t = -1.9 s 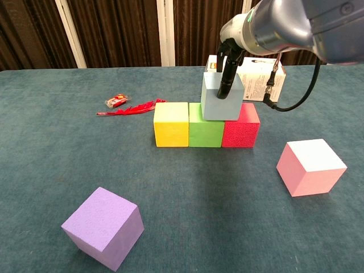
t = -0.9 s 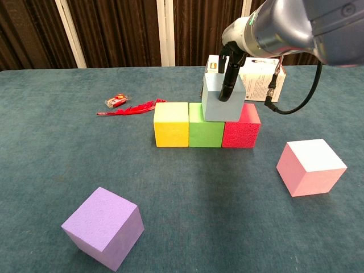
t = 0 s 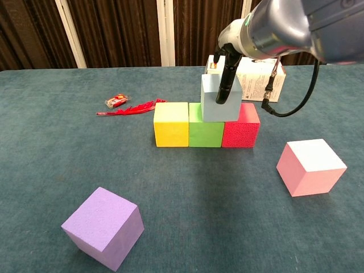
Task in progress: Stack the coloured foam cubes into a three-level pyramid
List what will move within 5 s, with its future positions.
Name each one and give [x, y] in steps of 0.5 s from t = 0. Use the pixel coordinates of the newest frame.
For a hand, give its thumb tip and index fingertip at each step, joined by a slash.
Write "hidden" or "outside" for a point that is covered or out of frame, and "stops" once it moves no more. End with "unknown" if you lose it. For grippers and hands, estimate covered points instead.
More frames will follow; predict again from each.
left robot hand: outside outside outside [0, 139]/[20, 77] [10, 177]/[74, 111] [51, 222]/[122, 152] [65, 239]/[134, 174] [55, 244]/[123, 181] [44, 246]/[109, 177] [62, 245]/[122, 182] [78, 244]/[130, 191]
right robot hand: [219, 102]/[216, 62] [248, 75]/[241, 24] outside outside outside outside outside outside outside outside outside

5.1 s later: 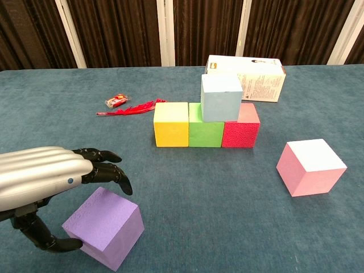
purple foam cube: [104, 229] [107, 228] [96, 203] [79, 133] [112, 93] [136, 74] [156, 80] [164, 88] [173, 90] [178, 94] [181, 94]
left robot hand: [81, 243]/[130, 193] [86, 243]/[130, 202] [76, 216]/[117, 178] [65, 140]/[95, 110] [105, 95]/[124, 71] [133, 75]/[144, 53] [153, 82]/[162, 60] [162, 89]/[170, 67] [172, 90]/[178, 68] [178, 95]/[184, 72] [180, 95]/[186, 73]

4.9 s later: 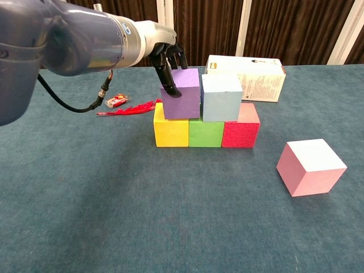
left robot hand: [180, 95]/[186, 72] [181, 97]/[188, 74] [183, 98]/[189, 75] [184, 98]/[189, 75] [184, 100]/[190, 75] [183, 100]/[190, 70] [184, 82]/[193, 45] [136, 21]/[147, 4] outside outside outside
right robot hand: outside outside outside outside outside outside outside outside outside [358, 180]/[316, 105] [335, 179]/[298, 121]

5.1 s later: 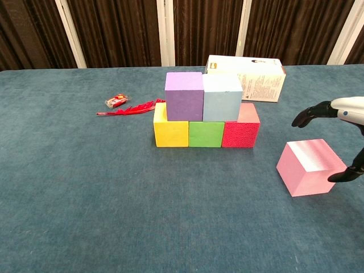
pink foam cube: [310, 167] [310, 167] [310, 167] [309, 167] [308, 165] [319, 145] [332, 86] [296, 38] [233, 38] [203, 46] [196, 48]
right robot hand: [329, 179]/[293, 125] [331, 176]/[301, 135] [329, 177]/[299, 136] [323, 177]/[298, 142] [320, 175]/[298, 142] [332, 154]/[310, 120] [347, 91]/[323, 58] [306, 37]/[287, 10] [236, 34]/[226, 11] [203, 42]/[197, 20] [196, 46]/[191, 23]

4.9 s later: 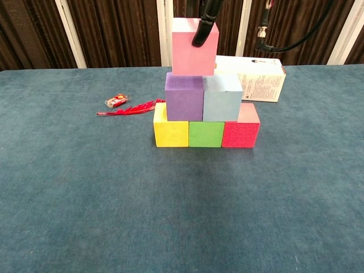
pink foam cube: [195, 47] [201, 52] [198, 56] [197, 56] [201, 58] [203, 60] [205, 60] stops
right robot hand: [195, 44]/[189, 22] [202, 51]/[196, 27] [200, 54]/[192, 31] [199, 55]/[191, 32] [203, 56]/[195, 33] [206, 59]/[198, 36] [207, 59]/[199, 36] [208, 60]/[200, 37] [209, 61]/[200, 36] [210, 61]/[199, 30] [210, 54]/[199, 12]

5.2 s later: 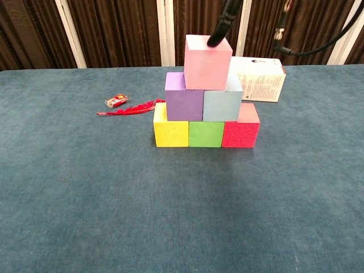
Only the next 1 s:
right robot hand: [210, 44]/[201, 0] [302, 9]/[293, 0] outside

